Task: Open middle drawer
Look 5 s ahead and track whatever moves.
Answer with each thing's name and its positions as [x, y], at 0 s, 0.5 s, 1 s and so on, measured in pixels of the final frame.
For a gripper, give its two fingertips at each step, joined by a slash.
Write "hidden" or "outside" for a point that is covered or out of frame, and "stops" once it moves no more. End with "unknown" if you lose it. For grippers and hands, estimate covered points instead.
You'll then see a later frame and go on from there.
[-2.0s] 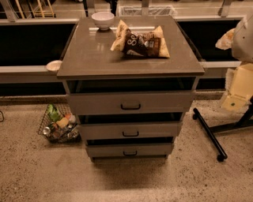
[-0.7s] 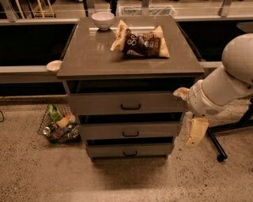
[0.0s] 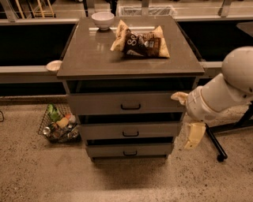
robot gripper: [172, 97]/[188, 148] [166, 110]/[182, 156] [164, 115]/[181, 159] [163, 119]/[178, 161] [162, 127]/[175, 166] [159, 126]/[170, 162] [156, 122]/[164, 155] [153, 120]/[163, 154] [148, 118]/[160, 150] [146, 120]/[157, 151] [146, 120]/[154, 150]

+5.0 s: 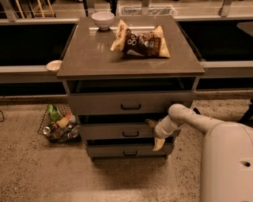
gray drawer with black handle: [130, 128] [130, 132] [130, 135] [130, 133] [130, 131] [130, 131] [130, 131] [130, 131] [130, 131] [130, 132] [130, 135]
robot gripper: [146, 120]/[154, 150] [148, 127]/[152, 141] [151, 134]/[152, 140] [151, 133]/[152, 135] [151, 133]/[152, 136] [146, 124]/[155, 146] [146, 118]/[159, 152] [147, 120]/[159, 153] [146, 123]/[155, 150] [146, 127]/[151, 145] [146, 133]/[149, 142]

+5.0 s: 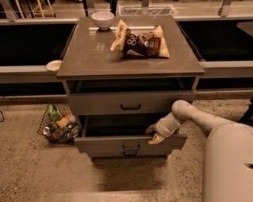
gray drawer with black handle: [130, 135] [130, 135] [130, 135] [130, 135] [130, 135] [130, 135] [130, 135] [131, 139] [131, 141] [131, 142] [131, 144]
robot gripper: [146, 133]/[149, 142] [148, 134]/[150, 142] [148, 134]/[151, 144] [147, 133]/[153, 148] [147, 131]/[154, 151] [143, 128]/[156, 160] [142, 134]/[153, 162] [142, 143]/[148, 157] [142, 147]/[147, 157] [142, 150]/[147, 160] [142, 152]/[147, 162]

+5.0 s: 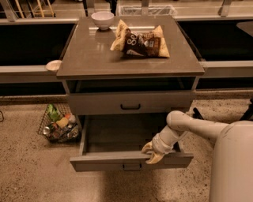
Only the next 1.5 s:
robot gripper: [142, 152]/[147, 162] [142, 152]/[146, 162] [142, 149]/[154, 167] [143, 145]/[162, 172]

